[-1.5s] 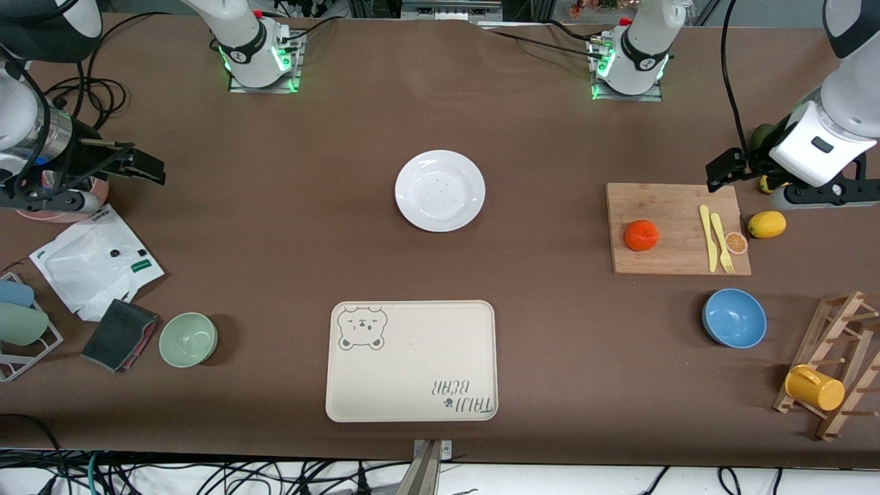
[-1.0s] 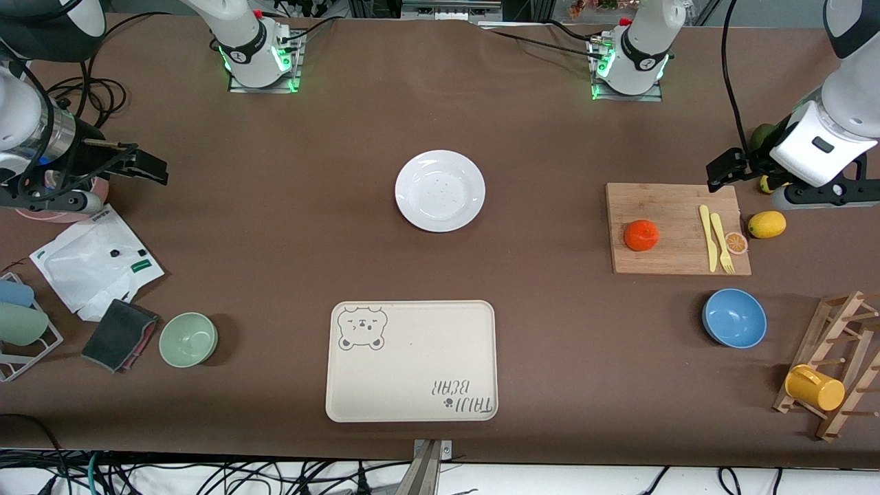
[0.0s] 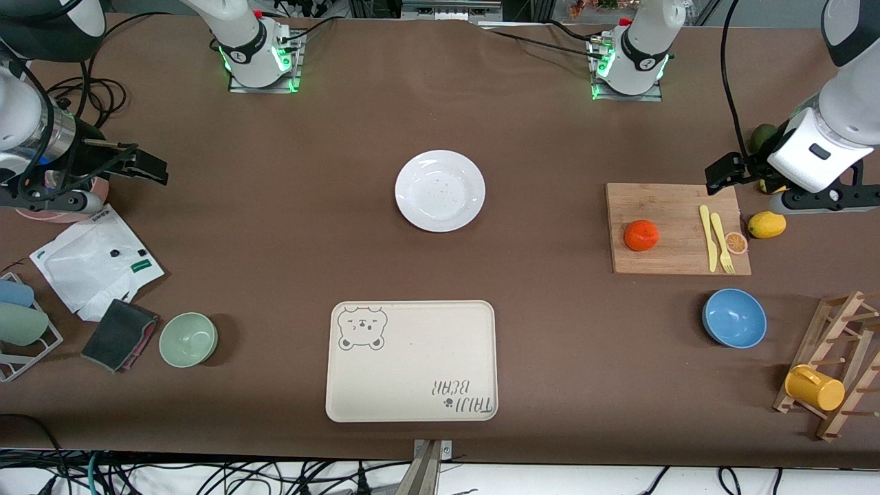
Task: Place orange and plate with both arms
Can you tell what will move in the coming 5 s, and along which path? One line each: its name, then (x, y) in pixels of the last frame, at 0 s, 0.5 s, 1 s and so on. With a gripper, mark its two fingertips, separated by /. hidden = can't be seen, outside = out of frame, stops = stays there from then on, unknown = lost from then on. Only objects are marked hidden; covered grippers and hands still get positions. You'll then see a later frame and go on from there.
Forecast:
robot's left gripper: (710, 189)/(764, 187) (711, 190)/(765, 188) (713, 190)/(766, 187) (717, 191)/(770, 188) (712, 190)/(765, 188) (670, 203)/(718, 203) (636, 201)/(682, 205) (622, 226)/(663, 230) (624, 229)/(662, 232) (623, 231)/(660, 233) (620, 231)/(654, 235)

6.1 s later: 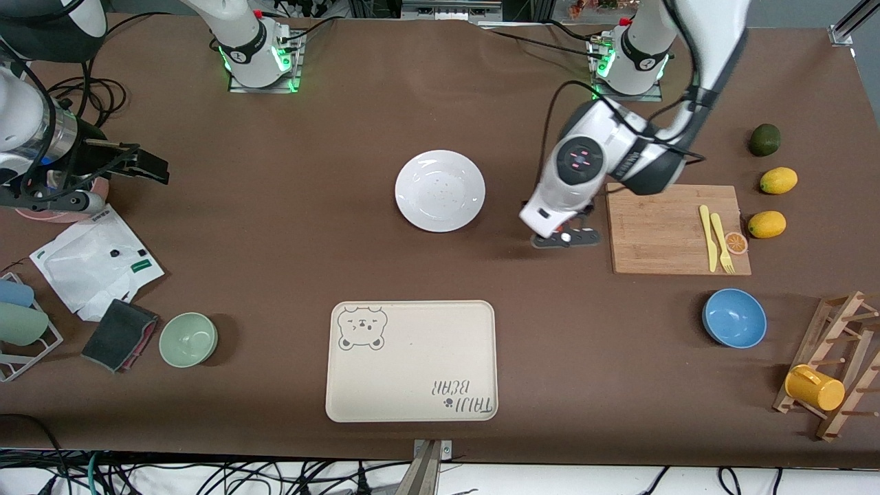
robot's left gripper: (537, 218)/(569, 216) (468, 203)/(497, 195) (427, 203)/(452, 194) (422, 206)/(454, 193) (431, 221)/(463, 206) (498, 221)/(539, 208) (605, 222)/(655, 222) (710, 199)/(764, 200) (704, 183)/(755, 184) stops
robot's right gripper: (112, 175)/(164, 179) (112, 175)/(164, 179) (112, 175)/(164, 179) (114, 176)/(166, 180) (177, 199)/(221, 198) (248, 211)/(282, 208) (288, 204)/(311, 197) (309, 205)/(329, 196) (344, 205)/(362, 198) (361, 214)/(379, 208) (379, 217)/(397, 209)

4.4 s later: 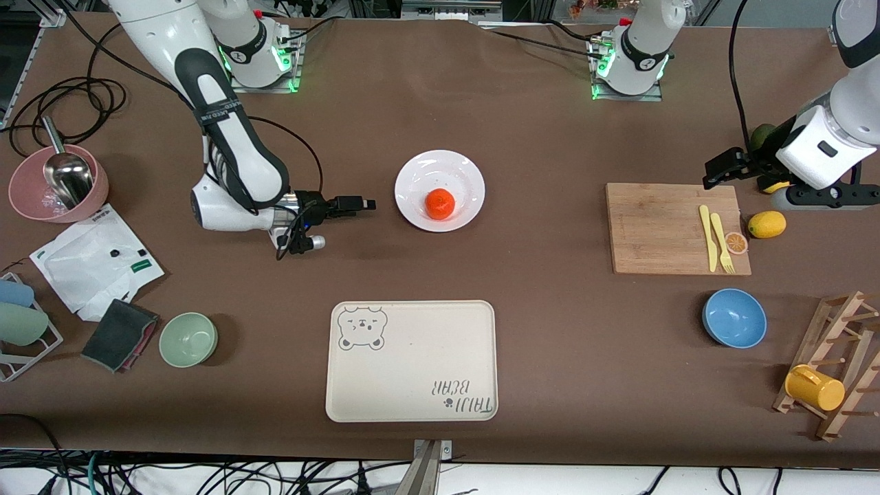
orange: (439, 203) (439, 203) (439, 203) (439, 203) (439, 203) (439, 204) (442, 207) (444, 211) (446, 216) (446, 232) (432, 271)
white plate: (440, 190) (440, 190) (440, 190) (440, 190) (440, 190) (440, 190) (444, 192) (447, 195) (449, 201) (449, 217) (440, 254)
robot's right gripper: (356, 211)/(374, 205) (378, 217)/(396, 210) (384, 216)/(401, 206) (390, 215)/(407, 205) (397, 216)/(414, 205) (409, 213)/(417, 207) (417, 209)/(418, 208) (418, 210)/(419, 209) (419, 214)/(421, 213) (419, 225)/(420, 225) (406, 265)/(407, 264)

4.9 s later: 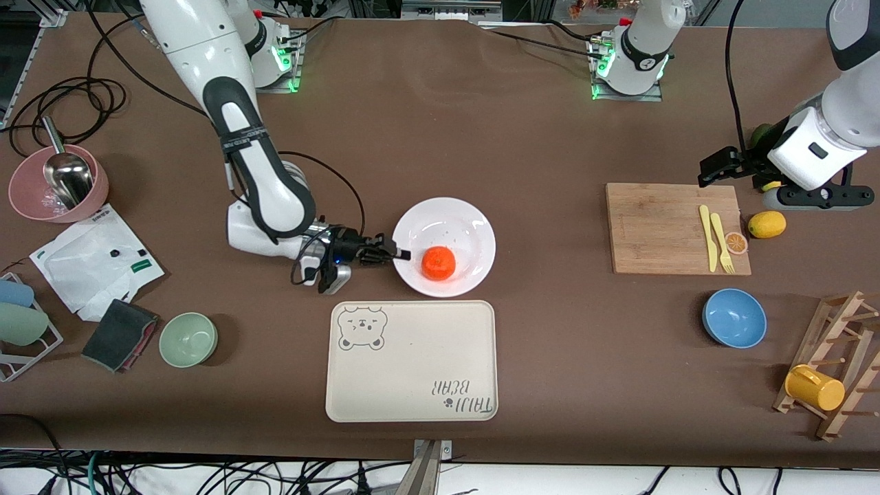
orange: (437, 263) (409, 309) (384, 349) (383, 355) (383, 362) (382, 365) (383, 365) (383, 366) (375, 367) stops
white plate: (444, 246) (419, 292) (394, 332) (393, 339) (392, 346) (392, 350) (394, 350) (394, 351) (384, 351) stops
robot's left gripper: (702, 182)/(752, 183) (699, 179)/(749, 181) (697, 179)/(748, 181) (697, 179)/(748, 181) (697, 179)/(748, 181) (697, 179)/(748, 181) (697, 180)/(747, 181) (696, 182)/(746, 184) (696, 187)/(745, 188) (692, 210)/(741, 210) (694, 249)/(742, 248)
robot's right gripper: (409, 257)/(410, 257) (379, 300)/(380, 299) (358, 338)/(359, 337) (361, 349)/(362, 349) (359, 351)/(359, 351) (360, 349)/(361, 349) (361, 349)/(361, 349) (361, 350)/(366, 348) (349, 353)/(362, 346) stops

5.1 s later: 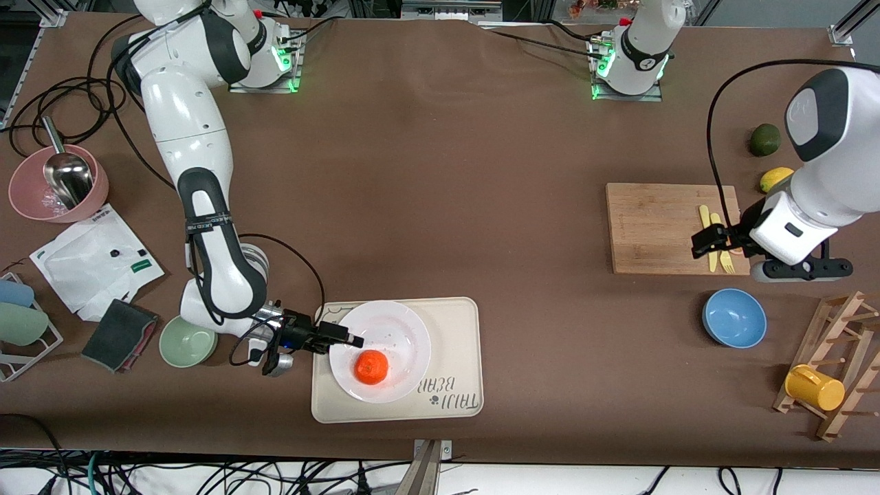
robot's left gripper: (695, 253)/(742, 253) (714, 267)/(765, 266) (729, 214)/(783, 213) (721, 180)/(778, 181) (716, 191)/(771, 192) (698, 229)/(751, 231) (693, 236)/(745, 239) (705, 197)/(759, 197) (681, 205)/(733, 206) stops
robot's right gripper: (349, 352)/(363, 343) (350, 350)/(366, 340) (345, 349)/(364, 338) (339, 351)/(359, 339) (332, 352)/(354, 337) (311, 345)/(335, 325) (268, 328)/(294, 305) (228, 311)/(256, 286) (194, 292)/(226, 267) (160, 219)/(203, 205) (126, 189)/(179, 188)

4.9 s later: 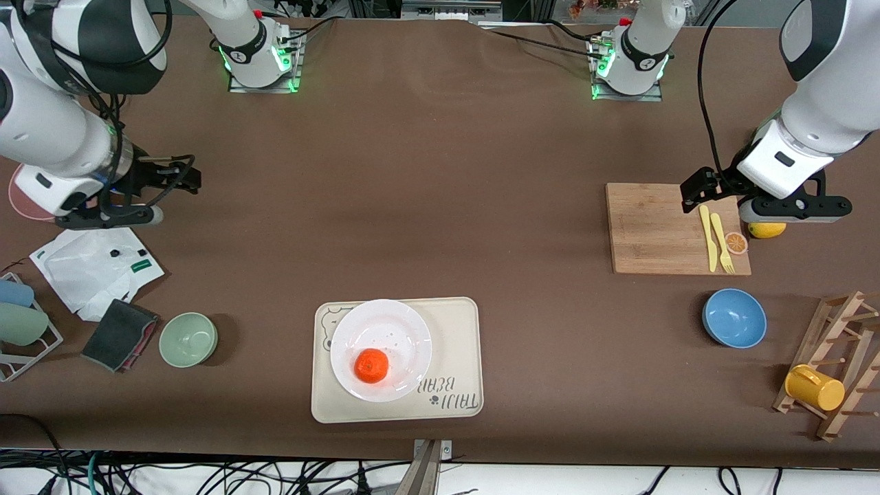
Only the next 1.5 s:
robot's right gripper: (139, 192)/(191, 189) (76, 174)/(131, 179) (70, 168)/(120, 176) (79, 169)/(130, 175)

